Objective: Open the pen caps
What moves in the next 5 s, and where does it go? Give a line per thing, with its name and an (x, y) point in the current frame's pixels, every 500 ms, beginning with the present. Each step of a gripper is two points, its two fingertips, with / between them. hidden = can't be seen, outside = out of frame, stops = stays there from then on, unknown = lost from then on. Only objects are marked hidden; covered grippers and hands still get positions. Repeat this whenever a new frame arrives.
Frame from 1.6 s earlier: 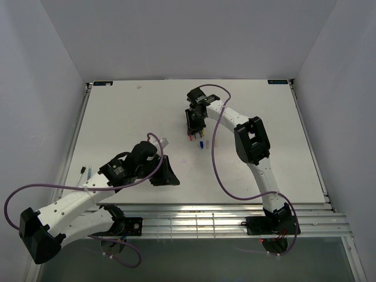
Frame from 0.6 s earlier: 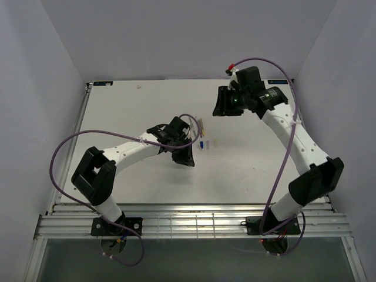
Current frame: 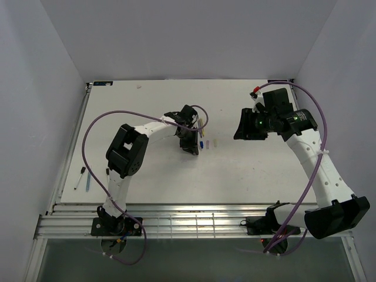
robot's left gripper: (195, 154)/(198, 154) (193, 152)/(198, 151) (184, 138)/(190, 137) (143, 140)/(151, 136) (119, 164)/(127, 158) (112, 175)/(120, 168) (102, 171)/(110, 165) (98, 169)/(107, 164) (99, 168)/(108, 164) (101, 171)/(109, 167) (106, 169)/(109, 167)
robot's right gripper: (234, 137)/(243, 138) (234, 141)/(242, 142) (228, 144)/(236, 145) (212, 147)/(219, 147) (207, 146)/(214, 146) (205, 150)/(212, 149) (202, 153)/(209, 151) (205, 158)/(212, 156) stops

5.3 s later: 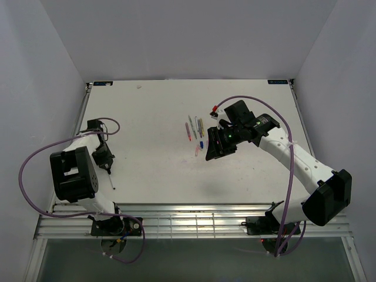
white marker body: (112, 180) (114, 180) (115, 179) (116, 179) (119, 177) (123, 174) (127, 170) (137, 164) (168, 151) (177, 150) hidden
black marker cap: (109, 171) (112, 170) (115, 170) (114, 170) (112, 171) (115, 168) (121, 163) (125, 159) hidden hidden hidden
robot's left gripper: (108, 168)/(109, 167) (110, 167)/(117, 163) (113, 168)/(119, 163) (107, 171)/(114, 168) (105, 170)/(113, 168) (108, 173)/(115, 170) (113, 171)/(114, 170) (131, 155)/(132, 154) (166, 144)/(166, 143) (180, 148)/(181, 146) (187, 142)/(188, 140)
robot's right gripper: (206, 159)/(213, 157) (206, 159)/(213, 157) (206, 159)/(213, 157) (206, 158)/(213, 157) (206, 158)/(213, 157) (206, 159)/(214, 158) (208, 160)/(215, 158) (196, 149)/(203, 148) (187, 144)/(193, 144) (198, 158)/(204, 153) (183, 149)/(188, 142)

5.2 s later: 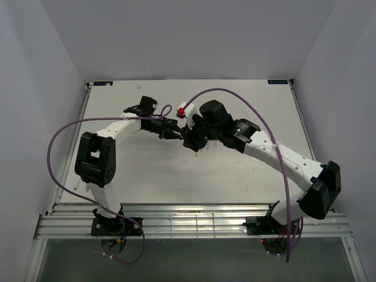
white marker body: hidden hidden hidden hidden hidden hidden hidden (194, 130) (201, 133) (194, 135) (189, 136)
black marker cap: hidden hidden hidden hidden hidden hidden (189, 129) (194, 135) (199, 141) (192, 144) (186, 145)
robot's left gripper: (188, 137)/(188, 135) (188, 130)/(189, 128) (190, 131)/(191, 129) (190, 129)/(191, 127) (191, 127)/(191, 125) (191, 127)/(191, 125) (188, 126)/(191, 111) (166, 123)/(172, 110) (168, 127)/(177, 128) (177, 137)/(180, 140) (183, 144)/(183, 146)
robot's right gripper: (183, 144)/(188, 137) (185, 137)/(189, 130) (176, 125)/(181, 117) (181, 131)/(187, 120) (180, 134)/(186, 124) (180, 123)/(182, 120) (182, 116)/(183, 116) (194, 118)/(194, 117) (199, 123)/(200, 123) (191, 128)/(191, 129) (184, 128)/(184, 128)

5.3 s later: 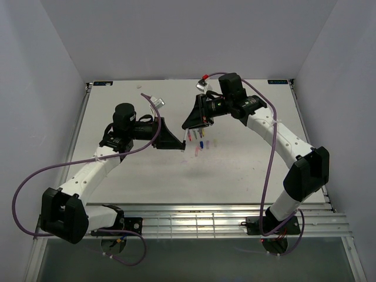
white marker body: (186, 136) (183, 133) (182, 136) (183, 135) (172, 137) (172, 126) (181, 130) (185, 138) (186, 137) (184, 135) (183, 134)
black marker cap: (183, 146) (181, 142) (180, 144) (182, 144) (170, 145) (170, 164) (170, 167) (170, 168) (171, 168) (171, 169) (173, 166)
robot's left gripper: (183, 145)/(184, 147) (184, 147)/(184, 148) (184, 149)/(184, 149) (185, 150)/(185, 149) (172, 147)/(174, 147) (172, 172)/(173, 172) (171, 170)/(172, 170) (172, 173)/(173, 173) stops
robot's right gripper: (182, 127)/(183, 127) (179, 123)/(180, 124) (179, 127)/(179, 127) (181, 128)/(181, 129) (173, 127)/(173, 128) (174, 119)/(174, 119) (180, 124)/(180, 124) (184, 135)/(184, 135) (183, 133)/(184, 133) (180, 128)/(184, 127) (180, 126)/(185, 125)

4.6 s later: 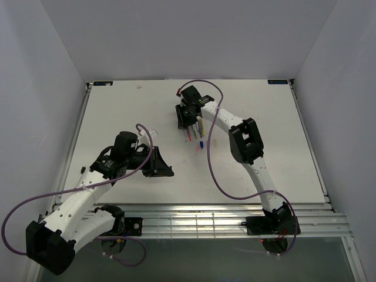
black marker cap: (170, 169) (173, 165) hidden hidden (192, 152) stops
robot's left gripper: (172, 174)/(174, 173) (175, 169)/(177, 168) (183, 152)/(185, 151) (187, 154)/(189, 153) (188, 153)/(194, 152) (174, 149)/(184, 147) (106, 142)/(117, 138) (85, 157)/(97, 153) (85, 163)/(97, 161) (94, 157)/(104, 158) (94, 162)/(109, 162)
robot's right gripper: (180, 128)/(184, 127) (180, 122)/(186, 120) (207, 127)/(214, 126) (228, 137)/(236, 138) (227, 141)/(234, 141) (224, 143)/(231, 143) (211, 152)/(218, 152) (205, 157)/(211, 157) (200, 169)/(206, 168) (200, 183)/(207, 180) (202, 188)/(209, 185)

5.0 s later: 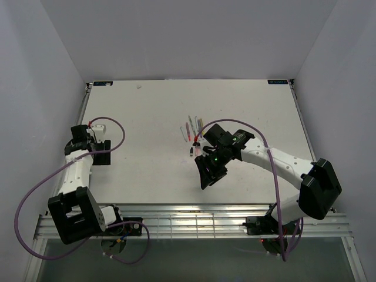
light blue pen: hidden hidden hidden hidden hidden hidden hidden hidden (96, 176) (106, 170) (157, 140)
robot's left gripper: (94, 162)/(109, 162) (92, 168)/(107, 167) (86, 172)/(101, 171) (87, 174)/(101, 173) (87, 172)/(101, 171) (86, 173)/(100, 172) (87, 173)/(100, 172) (91, 170)/(101, 169) (95, 169)/(100, 168) (104, 162)/(106, 162) (157, 123)/(158, 123)
robot's right gripper: (202, 188)/(209, 185) (203, 193)/(209, 189) (203, 197)/(209, 193) (201, 196)/(207, 192) (200, 195)/(206, 191) (197, 193)/(204, 190) (195, 191)/(201, 187) (189, 185)/(196, 181) (186, 182)/(193, 178) (187, 176)/(194, 173) (193, 145)/(200, 145)

